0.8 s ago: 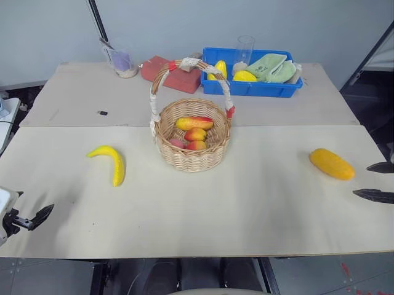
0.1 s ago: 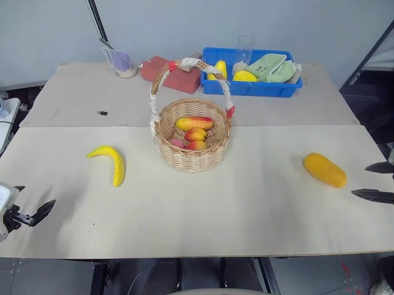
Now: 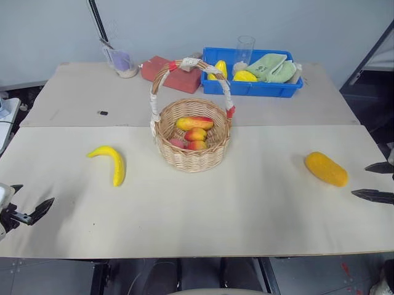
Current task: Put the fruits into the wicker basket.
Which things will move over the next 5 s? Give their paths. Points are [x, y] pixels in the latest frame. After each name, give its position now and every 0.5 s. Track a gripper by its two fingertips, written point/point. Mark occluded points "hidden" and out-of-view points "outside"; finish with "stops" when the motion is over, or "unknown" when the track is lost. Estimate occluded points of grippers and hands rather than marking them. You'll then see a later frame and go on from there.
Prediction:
yellow banana: [113, 161] [113, 161] [116, 160] [118, 157] [145, 140] [190, 115] [197, 116] [199, 127] [198, 130] [196, 130] [193, 131]
orange papaya: [326, 169] [328, 169] [331, 170] [333, 171] [333, 171] [333, 171] [333, 171] [333, 171] [329, 169] [326, 169] [318, 168]
left gripper: [23, 185]/[55, 197] [69, 174]/[97, 179] [101, 169]/[126, 170] [116, 169]/[130, 170] [141, 157]/[149, 160] [179, 137]/[185, 143] [186, 119]/[196, 131] [189, 124]/[200, 148] [202, 139]/[208, 176] [211, 145]/[214, 185] [188, 147]/[194, 183]
right gripper: [364, 168]/[351, 192] [330, 147]/[320, 174] [294, 133]/[288, 165] [273, 129]/[270, 164] [271, 126]/[266, 160] [272, 120]/[265, 153] [275, 117]/[266, 149] [295, 123]/[281, 151] [326, 144]/[309, 165] [330, 162]/[316, 176] [322, 159]/[311, 176]

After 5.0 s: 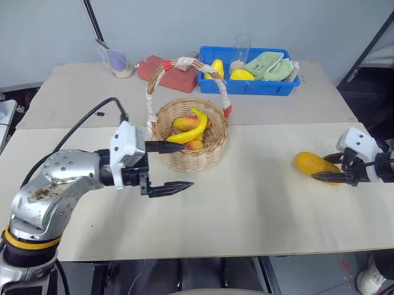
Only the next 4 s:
yellow banana: [193, 131] [198, 130] [199, 128] [197, 127] [199, 127] [214, 124] [241, 123] [256, 125] [254, 125]
orange papaya: [318, 168] [208, 131] [179, 130] [174, 132] [175, 131] [193, 119] [221, 111] [234, 113] [232, 113]
wicker basket: [189, 125] [196, 125] [194, 125] [190, 125] [191, 125] [211, 119] [241, 115] [256, 117] [254, 117]
left gripper: [188, 147]/[194, 183] [147, 139]/[164, 169] [140, 129]/[163, 159] [152, 125]/[173, 155] [158, 125]/[178, 155] [160, 125]/[179, 155] [167, 126]/[184, 158] [165, 128]/[181, 159] [112, 155]/[132, 178]
right gripper: [322, 159]/[311, 176] [216, 121]/[203, 142] [196, 110]/[182, 136] [230, 108]/[211, 127] [228, 104]/[216, 111] [243, 97]/[237, 100] [276, 96]/[269, 99] [302, 98]/[280, 108] [312, 134]/[296, 153]

